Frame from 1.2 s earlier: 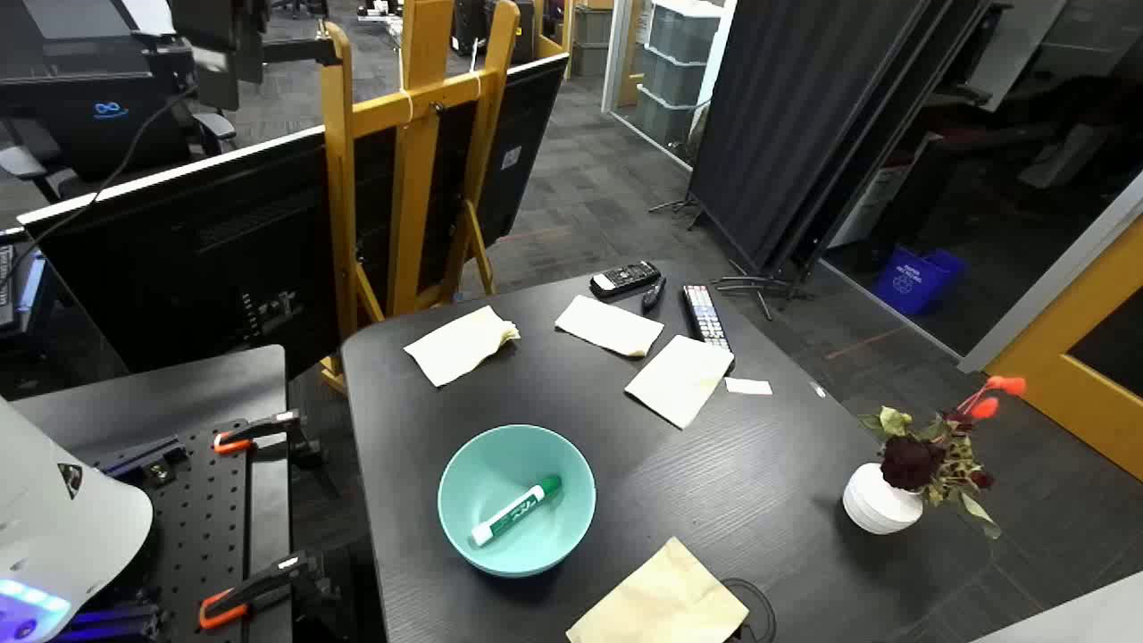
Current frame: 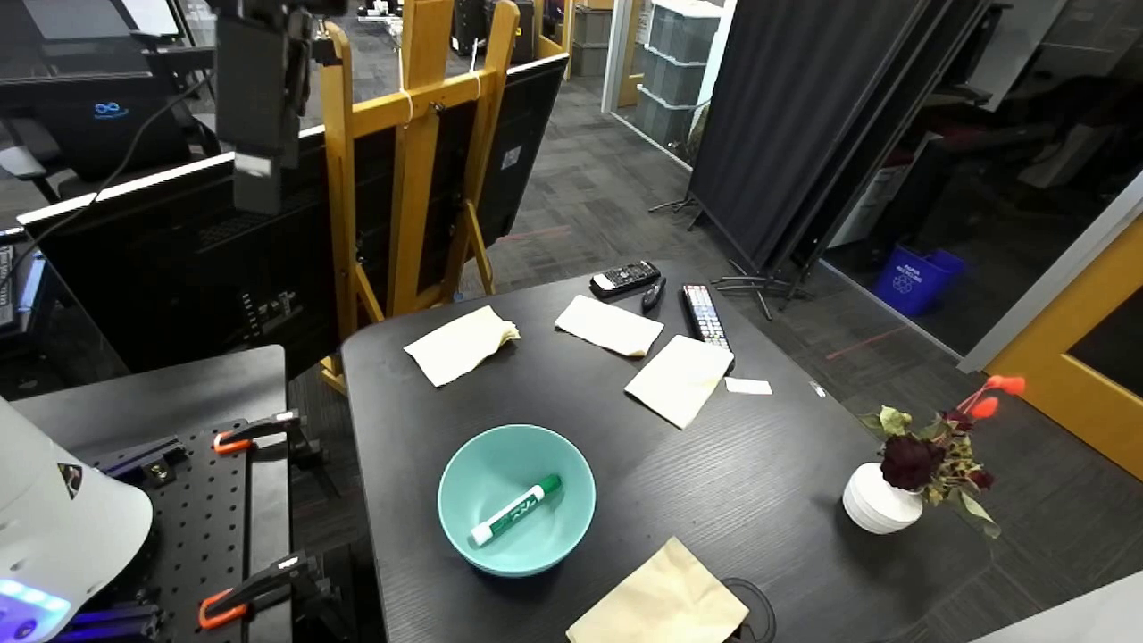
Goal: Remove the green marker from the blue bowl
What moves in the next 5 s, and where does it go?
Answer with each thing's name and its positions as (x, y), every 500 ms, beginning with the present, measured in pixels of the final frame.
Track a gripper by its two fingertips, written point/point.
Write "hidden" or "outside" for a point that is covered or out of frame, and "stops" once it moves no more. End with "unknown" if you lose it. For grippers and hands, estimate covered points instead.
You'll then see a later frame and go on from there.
gripper: (268, 207)/(284, 164) (374, 344)/(349, 279) (413, 376)/(377, 310) (437, 381)/(400, 317) (503, 444)/(463, 379) (539, 486)/(500, 425) (543, 501)/(503, 444) (550, 505)/(510, 449) (555, 522)/(516, 467) (544, 519)/(516, 479) (543, 502)/(535, 490)

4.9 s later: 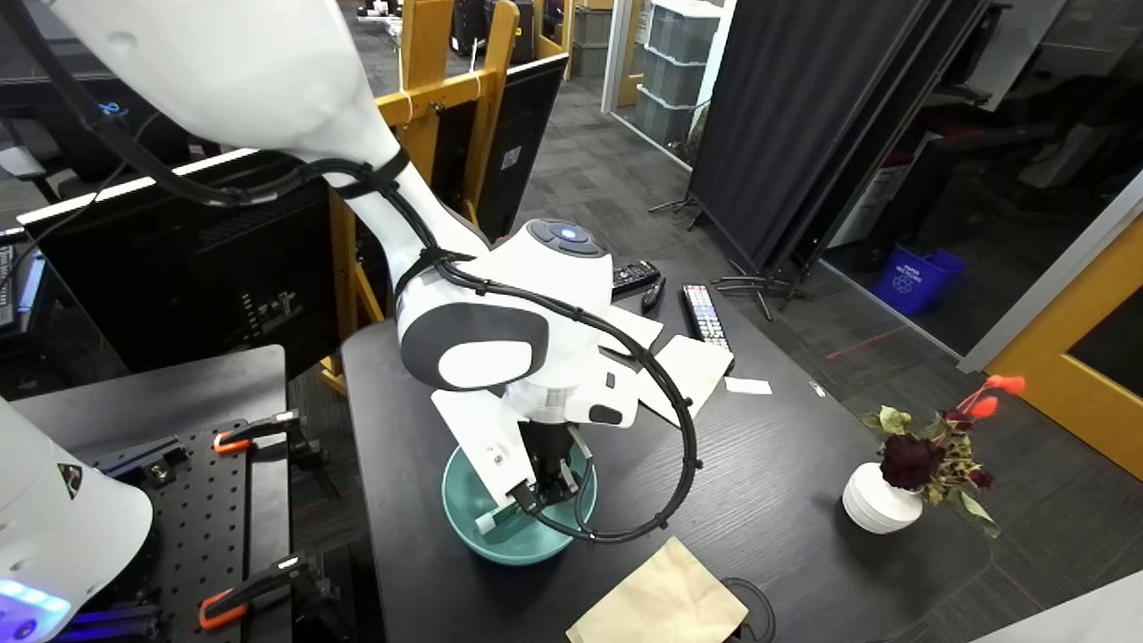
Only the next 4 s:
green marker: (520, 502) (520, 478) (511, 446) (490, 400) (478, 352) (497, 321) (531, 332) (553, 344) (558, 351)
gripper: (543, 504)/(533, 490) (552, 486)/(544, 474) (537, 455)/(528, 443) (513, 417)/(504, 404) (509, 346)/(499, 337) (520, 310)/(511, 302) (557, 329)/(548, 323) (572, 341)/(564, 335) (581, 348)/(568, 337)

